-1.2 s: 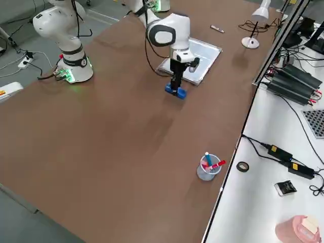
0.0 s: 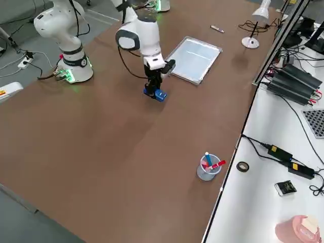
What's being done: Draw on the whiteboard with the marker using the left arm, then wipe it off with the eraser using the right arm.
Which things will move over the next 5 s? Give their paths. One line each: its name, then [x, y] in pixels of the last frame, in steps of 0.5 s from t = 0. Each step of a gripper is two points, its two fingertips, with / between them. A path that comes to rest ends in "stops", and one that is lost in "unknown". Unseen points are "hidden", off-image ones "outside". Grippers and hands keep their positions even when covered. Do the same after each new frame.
blue eraser: [155, 94] [148, 108] [144, 116] [143, 118] stops
robot's right gripper: [154, 99]/[158, 93] [146, 113]/[150, 107] [143, 123]/[147, 117] [143, 124]/[147, 118] [141, 125]/[147, 116] [140, 125]/[147, 115] [141, 122]/[150, 112] [147, 101]/[159, 92] [158, 78]/[169, 69] [163, 60]/[174, 51] [157, 39]/[171, 29]

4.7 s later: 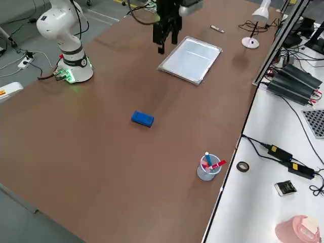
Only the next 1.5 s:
robot's right gripper: [161, 53]/[173, 44] [156, 33]/[170, 23] [151, 26]/[167, 17] [149, 27]/[165, 17]

